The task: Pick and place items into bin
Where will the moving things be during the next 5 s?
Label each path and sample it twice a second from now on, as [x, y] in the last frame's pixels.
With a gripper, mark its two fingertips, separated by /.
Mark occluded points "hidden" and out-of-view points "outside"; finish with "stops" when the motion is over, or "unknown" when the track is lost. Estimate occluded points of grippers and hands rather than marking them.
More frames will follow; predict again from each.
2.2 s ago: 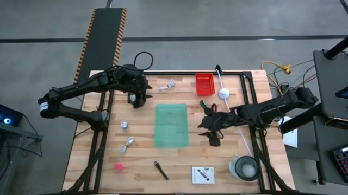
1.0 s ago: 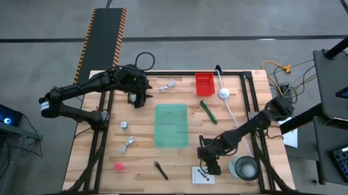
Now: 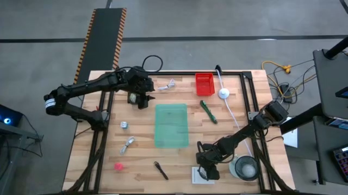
white flat product package: [203, 175] [203, 174] [201, 169] [199, 163] [196, 152] [193, 134] [191, 119] [191, 118] [192, 117] stops
robot's left gripper: [154, 91]/[154, 97] [154, 91]/[154, 97] [154, 91]/[154, 97] [154, 91]/[154, 97] [153, 91]/[153, 98] [153, 91]/[154, 98] [159, 93]/[159, 100] [173, 102]/[172, 108] [182, 105]/[180, 112] [184, 105]/[184, 111] [187, 107]/[187, 113]
robot's right gripper: [206, 171]/[205, 166] [205, 168]/[205, 166] [205, 167]/[205, 167] [202, 159]/[202, 159] [197, 145]/[197, 145] [195, 128]/[195, 128] [200, 116]/[200, 116] [201, 115]/[201, 115] [201, 113]/[201, 113] stops

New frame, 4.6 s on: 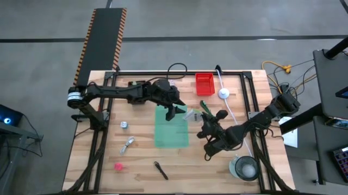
white flat product package: [193, 115] [193, 115] [193, 114] [189, 110] [182, 103] [174, 96] [157, 92] [140, 91] [138, 92] stops
robot's left gripper: [184, 105]/[184, 111] [188, 108]/[188, 114] [191, 108]/[191, 114] [191, 111]/[191, 112] [188, 111]/[188, 111] [174, 98]/[174, 98] [147, 86]/[148, 87] [139, 84]/[139, 84] [137, 86]/[138, 86] [138, 90]/[139, 90] [138, 89]/[140, 90]
robot's right gripper: [202, 112]/[202, 112] [202, 111]/[202, 111] [202, 110]/[202, 110] [202, 111]/[202, 111] [201, 112]/[203, 110] [200, 112]/[203, 109] [200, 109]/[203, 107] [201, 103]/[203, 101] stops

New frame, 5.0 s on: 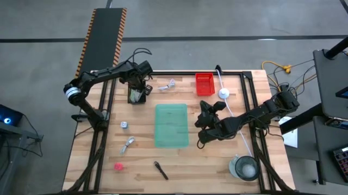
robot's left gripper: [138, 89]/[140, 90] [138, 89]/[140, 91] [137, 85]/[143, 89] [137, 78]/[144, 82] [150, 77]/[154, 84] [157, 87]/[160, 95] [158, 99]/[158, 108] [160, 108]/[159, 118] stops
robot's right gripper: [201, 103]/[203, 101] [201, 103]/[203, 101] [201, 103]/[203, 101] [201, 103]/[203, 101] [201, 103]/[203, 101] [201, 104]/[202, 103] [199, 107]/[200, 106] [198, 110]/[200, 108] [190, 132]/[190, 130] [187, 149]/[186, 147] [195, 113]/[195, 111]

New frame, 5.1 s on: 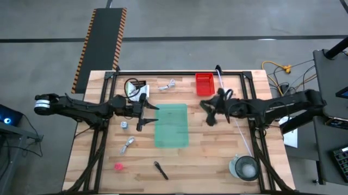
robot's right gripper: [199, 104]/[200, 103] [202, 103]/[203, 100] [203, 103]/[206, 98] [206, 110]/[209, 106] [209, 113]/[212, 109] [209, 113]/[212, 109] [209, 117]/[212, 113] [209, 116]/[212, 113] [210, 115]/[211, 114] [210, 114]/[210, 113] [207, 112]/[207, 112]

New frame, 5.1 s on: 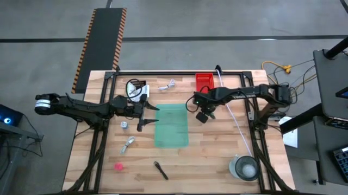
bundled green cable: [204, 109] [197, 107] [192, 107] [185, 110] [180, 114] [179, 115] [179, 116] [178, 118] stops
robot's left gripper: [160, 110]/[159, 119] [160, 110]/[159, 119] [160, 110]/[159, 119] [160, 110]/[159, 119] [160, 110]/[159, 119] [161, 110]/[160, 119] [168, 109]/[168, 118] [174, 109]/[174, 118] [175, 109]/[175, 118] [175, 110]/[175, 118] [175, 114]/[175, 115]
robot's right gripper: [205, 112]/[205, 111] [198, 110]/[199, 109] [195, 110]/[195, 109] [186, 113]/[186, 112] [180, 114]/[181, 114] [177, 116]/[177, 115] [176, 117]/[176, 116] stops

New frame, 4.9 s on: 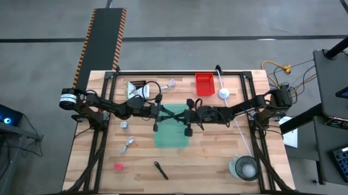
bundled green cable: [176, 118] [174, 116] [172, 115] [170, 113] [167, 110] [164, 109] [164, 109] [169, 112] [172, 114] stops
robot's left gripper: [175, 113]/[175, 115] [175, 114]/[175, 114] [174, 113]/[174, 113] [172, 110]/[172, 111] [170, 108]/[170, 108] [168, 107]/[168, 108] [166, 107]/[166, 107] [166, 105]/[167, 108] stops
robot's right gripper: [174, 118]/[174, 117] [174, 120]/[174, 116] [179, 121]/[179, 115] [183, 116]/[184, 110] stops

